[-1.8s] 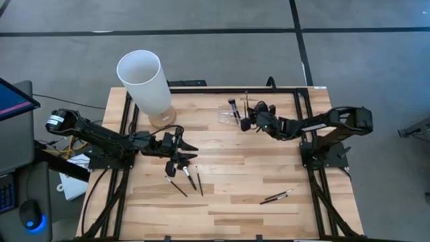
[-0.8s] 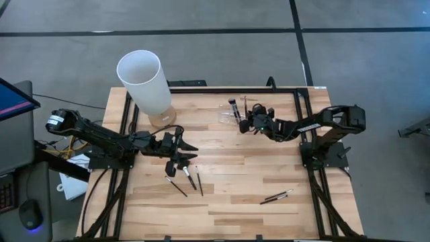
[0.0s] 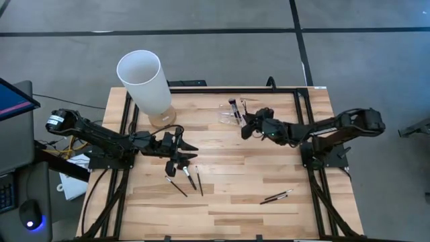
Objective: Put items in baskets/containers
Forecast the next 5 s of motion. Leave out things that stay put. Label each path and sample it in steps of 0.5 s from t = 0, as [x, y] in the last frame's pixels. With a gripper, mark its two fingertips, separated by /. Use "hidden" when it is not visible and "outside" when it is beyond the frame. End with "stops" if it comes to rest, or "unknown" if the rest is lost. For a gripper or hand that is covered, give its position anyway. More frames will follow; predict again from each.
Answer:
robot's left gripper: [198, 150]/[198, 155] [199, 145]/[199, 149] [206, 153]/[207, 156] [220, 167]/[222, 171] [219, 169]/[221, 170] [223, 174]/[224, 174] [198, 171]/[200, 172] [186, 175]/[193, 174] [184, 174]/[190, 172] [187, 176]/[191, 175] [188, 175]/[190, 174]
robot's right gripper: [242, 115]/[244, 114] [233, 137]/[235, 135] [234, 139]/[235, 136] [240, 144]/[241, 141] [252, 143]/[252, 140] [255, 144]/[255, 141] stops

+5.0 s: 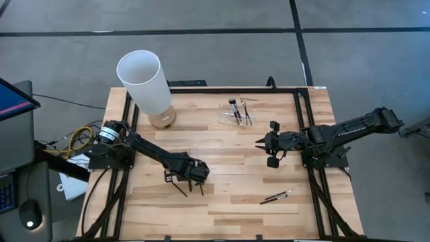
fan makeup brush: [188, 175] [198, 150] [212, 125] [221, 109] [222, 107] [223, 106] [224, 106] [224, 108] stops
robot's left gripper: [188, 175]/[190, 174] [197, 149]/[199, 149] [215, 123]/[217, 124] [220, 104]/[222, 105] [221, 100]/[223, 101] [224, 103]/[226, 104] [224, 106]/[227, 107] [225, 107]/[228, 108] [224, 109]/[231, 111] [220, 150]/[224, 153] [218, 184]/[220, 185]

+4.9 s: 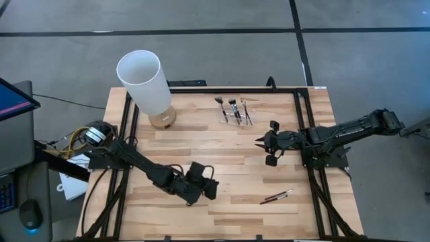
slim small-tipped makeup brush: hidden hidden hidden [200, 181] [200, 181] [200, 181] [200, 181] [199, 180] [198, 178] [206, 166] [214, 154]
robot's left gripper: [216, 181]/[219, 183] [211, 179]/[212, 180] [212, 186]/[212, 186] [197, 176]/[199, 176] [193, 175]/[199, 175] [195, 176]/[199, 176] [196, 176]/[199, 176] [192, 177]/[194, 177] [194, 175]/[194, 175] [197, 163]/[198, 163] [208, 148]/[209, 148]
robot's right gripper: [255, 144]/[255, 141] [255, 144]/[256, 142] [255, 144]/[256, 142] [255, 145]/[256, 142] [255, 147]/[255, 144] [255, 147]/[255, 144] [255, 147]/[255, 144] [255, 147]/[255, 144] [255, 147]/[255, 144] [255, 147]/[255, 144] [247, 153]/[246, 150]

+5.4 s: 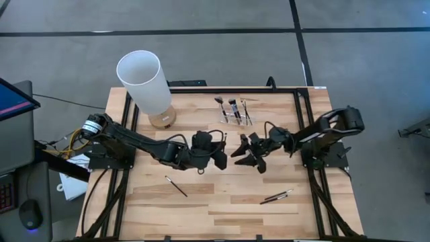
slim small-tipped makeup brush: [224, 146] [227, 146] [227, 147] [229, 145] [231, 142] [241, 129] [254, 112] [259, 110] [257, 114] stops
robot's left gripper: [225, 143]/[225, 143] [228, 143]/[228, 144] [228, 144]/[228, 145] [228, 144]/[229, 144] [230, 146]/[230, 146] [226, 140]/[226, 140] [218, 141]/[218, 141] [222, 138]/[222, 139] [228, 136]/[228, 136] [221, 135]/[221, 135] [213, 133]/[213, 133]
robot's right gripper: [235, 163]/[231, 157] [229, 154]/[226, 147] [226, 151]/[224, 146] [225, 146]/[224, 145] [224, 143]/[223, 142] [228, 138]/[228, 137] [250, 107]/[251, 107] [252, 111]/[253, 110] [251, 113]/[252, 111] [257, 104]/[258, 102] [258, 123]/[259, 121]

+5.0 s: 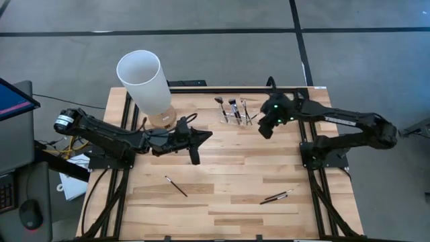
robot's left gripper: [213, 133]/[213, 133] [212, 135]/[212, 135] [212, 135]/[212, 135] [212, 134]/[212, 134] [208, 154]/[208, 154] [191, 174]/[191, 174] [177, 182]/[177, 182] [169, 180]/[171, 180] [171, 177]/[175, 180] [174, 178]/[177, 179] [182, 176]/[184, 179]
robot's right gripper: [258, 123]/[259, 121] [256, 117]/[257, 115] [256, 104]/[258, 102] [249, 118]/[250, 116] [239, 132]/[239, 130] [238, 129]/[238, 126] [235, 123]/[235, 121] [235, 120]/[236, 117] [232, 122]/[233, 120] [226, 111]/[226, 108] [228, 102]/[229, 100]

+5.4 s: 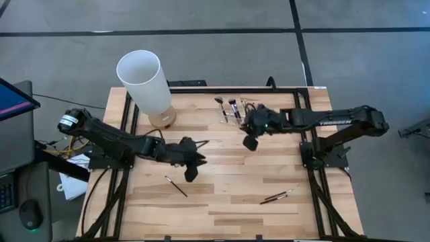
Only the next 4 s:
robot's left gripper: [206, 158]/[207, 162] [217, 135]/[218, 140] [217, 140]/[217, 144] [213, 154]/[213, 158] [184, 184]/[184, 184] [175, 197]/[175, 197] [171, 194]/[173, 194] [170, 184]/[178, 182] [166, 185]/[173, 182]
robot's right gripper: [239, 128]/[240, 125] [257, 157]/[259, 155] [268, 184]/[270, 183] [267, 184]/[269, 184] [257, 162]/[259, 160] [249, 144]/[250, 142] [239, 128]/[240, 126] [228, 144]/[228, 142] [226, 157]/[225, 155]

